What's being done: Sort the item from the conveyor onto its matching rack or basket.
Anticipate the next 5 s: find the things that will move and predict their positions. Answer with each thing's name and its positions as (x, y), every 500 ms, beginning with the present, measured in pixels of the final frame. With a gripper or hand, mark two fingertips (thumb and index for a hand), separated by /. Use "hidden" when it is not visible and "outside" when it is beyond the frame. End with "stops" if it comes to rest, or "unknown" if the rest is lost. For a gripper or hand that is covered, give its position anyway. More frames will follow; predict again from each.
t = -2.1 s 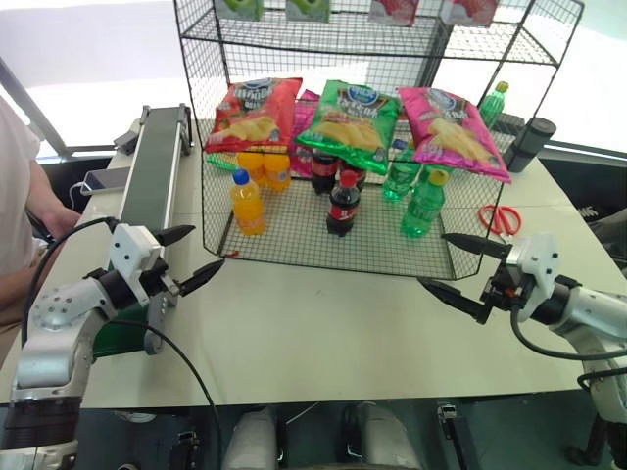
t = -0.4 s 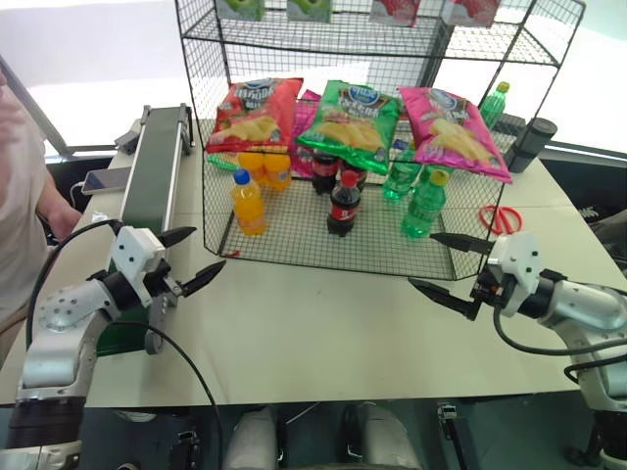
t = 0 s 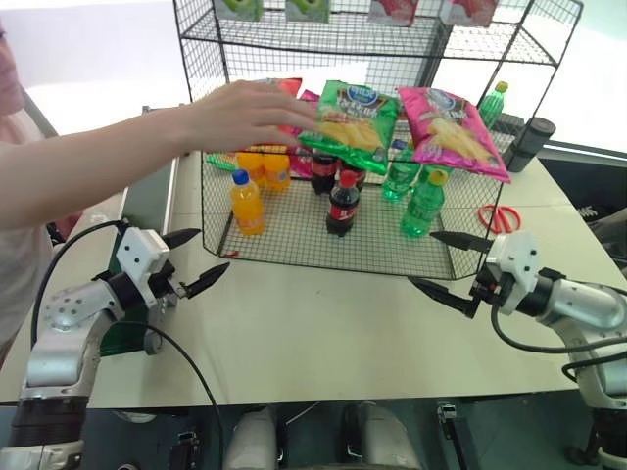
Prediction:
pink chip bag: (454, 133) (454, 133) (379, 132) (226, 118) (170, 119) (160, 131) (156, 141) (151, 156) (145, 174) (140, 195) (136, 216)
left gripper: (201, 230)/(230, 262) (201, 231)/(230, 263) (203, 233)/(230, 265) (204, 238)/(231, 269) (205, 244)/(232, 273) (194, 239)/(224, 267) (182, 235)/(215, 260) (158, 238)/(199, 267) (104, 243)/(146, 278) (83, 244)/(115, 282) (91, 246)/(111, 280)
right gripper: (429, 233)/(407, 277) (430, 232)/(408, 274) (430, 231)/(408, 273) (427, 230)/(405, 273) (423, 229)/(401, 273) (415, 229)/(395, 274) (399, 233)/(382, 276) (359, 234)/(349, 279) (334, 238)/(328, 283) (330, 243)/(325, 287) (329, 244)/(324, 288)
hand on the left: (281, 90)/(321, 114) (380, 61)/(446, 86) (367, 86)/(380, 84) (221, 75)/(238, 77) (177, 108)/(191, 113) (181, 120)/(194, 131) (115, 124)/(127, 127) (52, 197)/(63, 197) outside outside (53, 247)/(64, 240)

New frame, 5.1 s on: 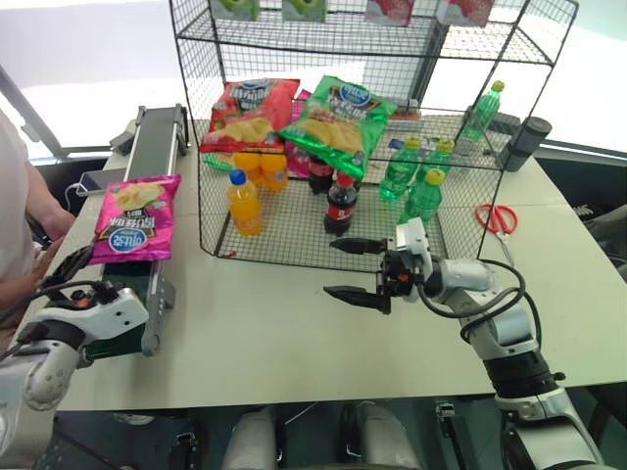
pink chip bag: (135, 220) (128, 239) (122, 248) (104, 232) (159, 236) (277, 259) (303, 257) (365, 232) (457, 171) (463, 132) (446, 113)
left gripper: (93, 246)/(111, 280) (109, 250)/(115, 276) (122, 258)/(120, 269) (105, 238)/(101, 244) (155, 240)/(149, 241) (264, 263)/(258, 262) (283, 259)/(277, 259) (281, 247)/(283, 257) (288, 218)/(305, 247) (301, 201)/(324, 233) (300, 201)/(327, 233)
right gripper: (329, 244)/(323, 288) (329, 244)/(325, 290) (331, 241)/(325, 286) (336, 239)/(329, 284) (343, 254)/(342, 294) (350, 276)/(354, 306) (349, 278)/(348, 296) (387, 264)/(385, 270) (469, 203)/(467, 209) (493, 143)/(492, 150) (472, 113)/(471, 122)

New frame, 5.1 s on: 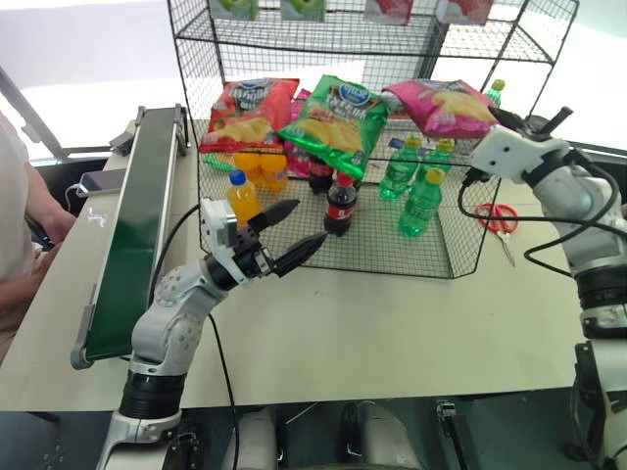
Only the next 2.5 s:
left gripper: (300, 201)/(327, 233) (300, 199)/(329, 230) (297, 199)/(327, 230) (284, 203)/(314, 234) (271, 206)/(301, 238) (248, 211)/(278, 244)
right gripper: (468, 107)/(467, 117) (479, 103)/(452, 132) (478, 107)/(434, 149) (478, 115)/(437, 159) (477, 122)/(439, 170) (484, 146)/(446, 192)

